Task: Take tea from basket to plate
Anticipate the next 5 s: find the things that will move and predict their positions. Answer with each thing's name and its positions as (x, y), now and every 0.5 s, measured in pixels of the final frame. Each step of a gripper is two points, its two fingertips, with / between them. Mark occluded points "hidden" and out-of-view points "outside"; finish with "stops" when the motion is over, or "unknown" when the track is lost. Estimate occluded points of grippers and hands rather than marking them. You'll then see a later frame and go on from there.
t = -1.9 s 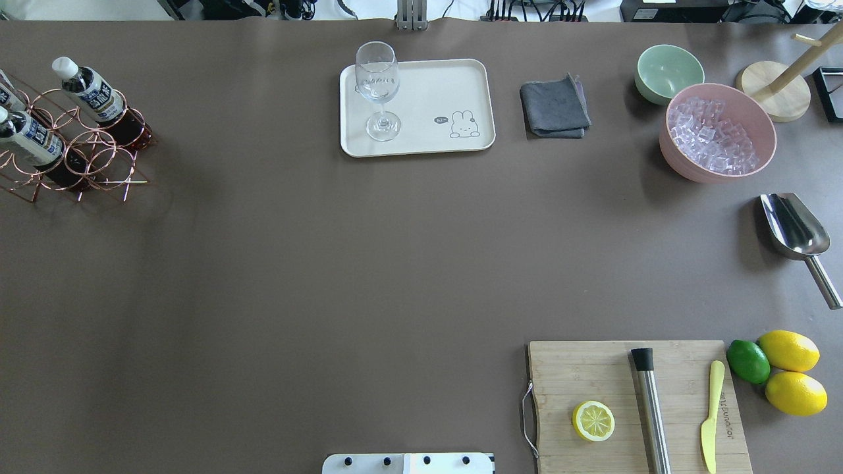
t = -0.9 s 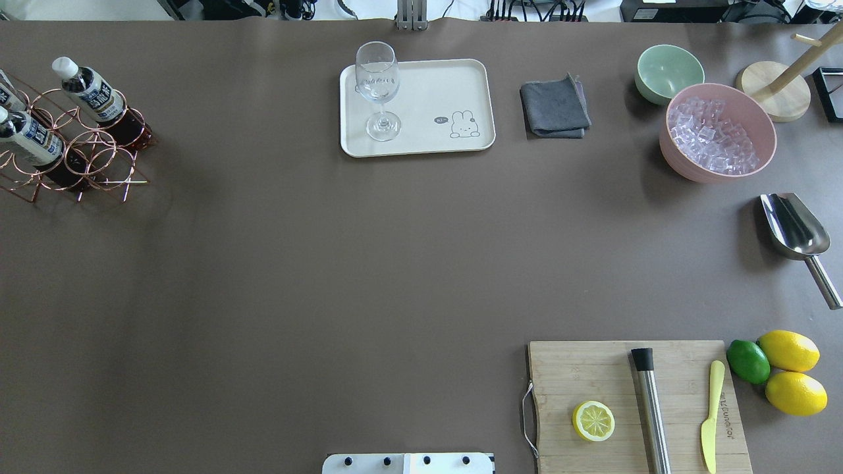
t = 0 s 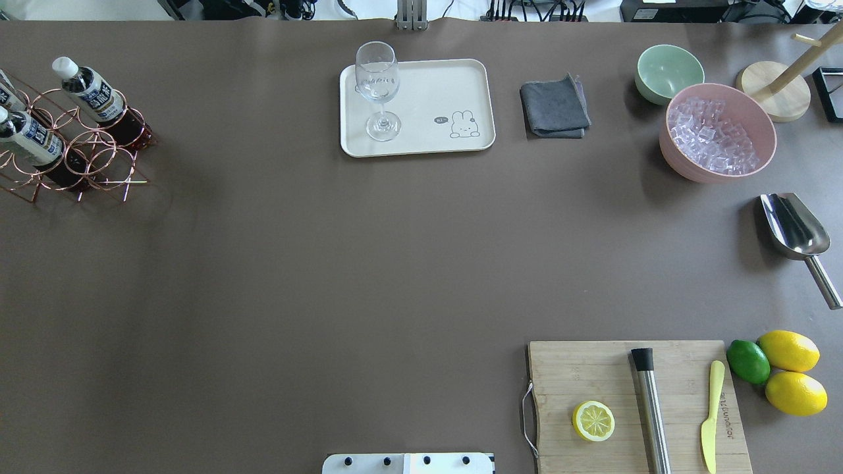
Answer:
tea bottle with white cap: (42, 149) (42, 149) (42, 149) (42, 149) (42, 149) (42, 149) (42, 149) (42, 149) (42, 149) (34, 155) (26, 157)

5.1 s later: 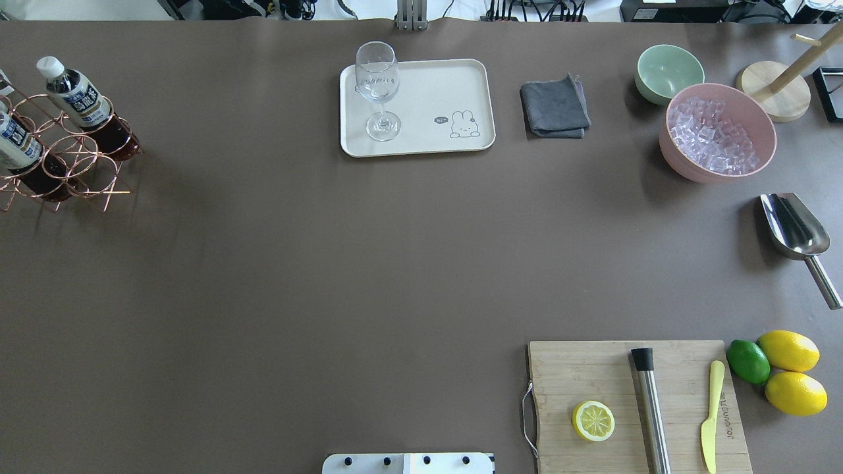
copper wire basket: (57, 153) (60, 154) (91, 156) (125, 158) (171, 174) (221, 194) (272, 242) (344, 265) (376, 282) (373, 277) (368, 289)
tea bottle with white cap: (91, 111) (98, 112) (140, 116) (185, 120) (230, 130) (275, 141) (330, 191) (394, 212) (431, 237) (428, 232) (424, 247)
tea bottle with white cap: (26, 155) (30, 155) (69, 161) (110, 166) (161, 184) (214, 206) (272, 256) (341, 279) (374, 298) (372, 292) (367, 306)
tea bottle with white cap: (4, 118) (5, 116) (37, 115) (70, 115) (110, 134) (151, 160) (207, 216) (282, 239) (310, 247) (308, 242) (305, 253)
robot's left gripper: outside outside outside (33, 43)/(30, 58) (77, 58)/(76, 74) (136, 88)/(137, 104) (215, 149)/(218, 167) (296, 194)/(298, 212) (354, 208)/(356, 226) (355, 209)/(356, 226) (355, 217)/(356, 234)
robot's right gripper: outside outside outside outside outside (837, 151)/outside (739, 110)/(781, 97) (635, 120)/(672, 101) (538, 152)/(577, 129) (497, 123)/(539, 98) (454, 148)/(502, 120)

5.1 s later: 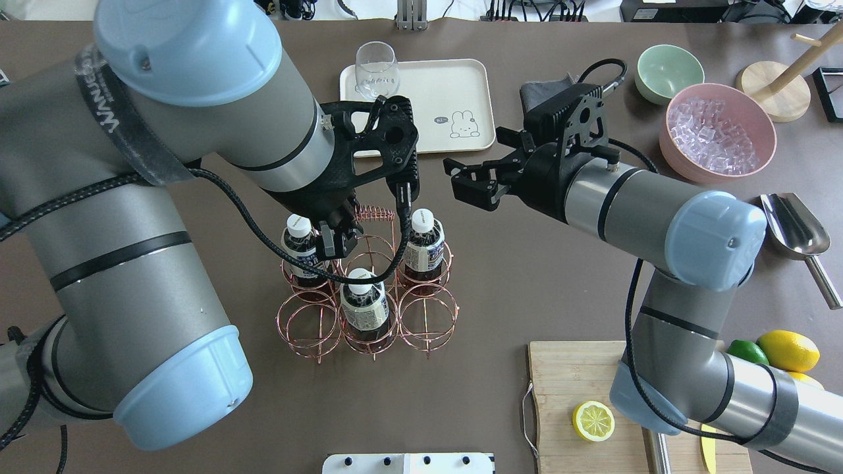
tea bottle with white cap: (423, 250) (423, 250) (423, 250) (423, 250) (424, 243) (422, 240) (425, 239) (429, 238) (429, 238) (427, 237) (425, 232)
robot's right gripper: (446, 159)/(494, 131) (425, 195)/(474, 166) (411, 214)/(460, 184) (402, 229)/(452, 198) (399, 235)/(448, 204) (398, 230)/(442, 202) (408, 210)/(438, 190) (410, 208)/(438, 190) (408, 204)/(428, 191) (408, 205)/(425, 194) (403, 197)/(422, 186)

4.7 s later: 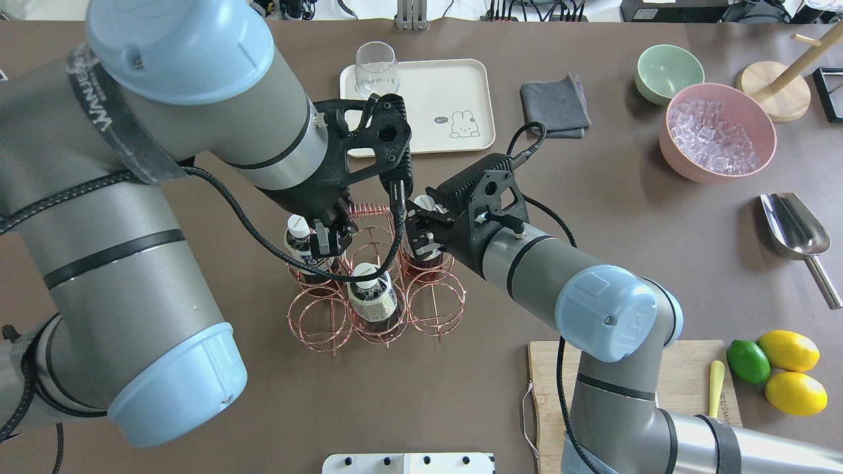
copper wire basket: (375, 279) (373, 282) (374, 281) (375, 281) (377, 280) (366, 256) (350, 229) (291, 182) (198, 158) (132, 151) (91, 145)
tea bottle with white cap: (425, 237) (424, 230) (449, 177) (475, 121) (501, 64) (496, 42) (487, 26) (458, 52) (454, 60) (448, 73) (450, 76)
tea bottle with white cap: (375, 299) (372, 301) (373, 301) (374, 300) (375, 299) (365, 275) (349, 249) (285, 199) (187, 173) (117, 165) (71, 154)
tea bottle with white cap: (308, 249) (307, 249) (308, 249) (309, 250) (310, 250) (303, 227) (291, 201) (228, 151) (130, 124) (62, 120) (24, 111)
robot's left gripper: (350, 217)/(351, 233) (350, 217)/(351, 234) (350, 217)/(351, 234) (350, 217)/(351, 233) (350, 217)/(351, 233) (339, 193)/(340, 210) (312, 158)/(313, 175) (218, 99)/(217, 115) (104, 65)/(103, 81) (14, 58)/(14, 74) outside
robot's right gripper: (405, 203)/(423, 192) (403, 191)/(423, 180) (420, 135)/(440, 124) (449, 56)/(470, 46) outside outside outside (445, 1)/outside (440, 9)/(457, 2) (432, 28)/(449, 21) (423, 32)/(456, 19)

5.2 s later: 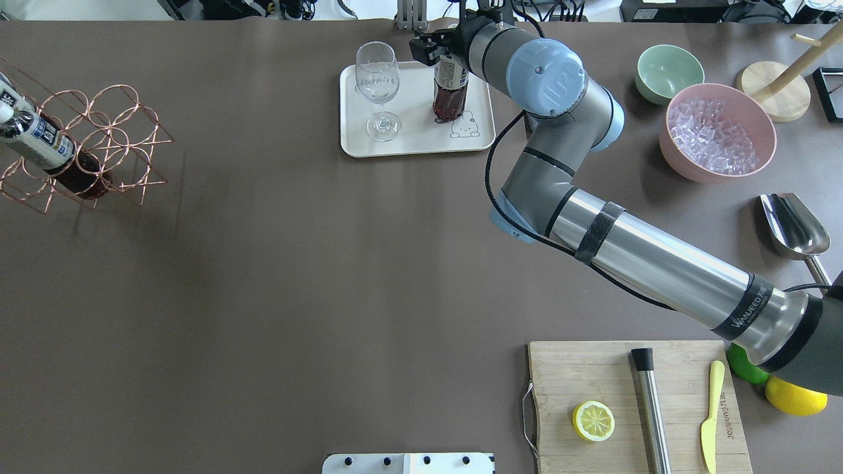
copper wire basket: (78, 145) (71, 143) (65, 141) (61, 142) (62, 149) (61, 156) (63, 145) (64, 145) (67, 147) (71, 152) (71, 153)
tea bottle with white cap: (54, 151) (44, 148) (33, 146) (27, 146) (29, 155) (29, 163) (32, 151) (34, 150) (37, 154) stops
tea bottle with white cap: (12, 109) (9, 110) (6, 111) (4, 114) (5, 122) (4, 129) (5, 117) (5, 115) (7, 117) stops
robot's right gripper: (416, 34)/(462, 15) (448, 4)/outside (582, 46)/(633, 30) (745, 99)/(802, 99) outside outside outside outside stops

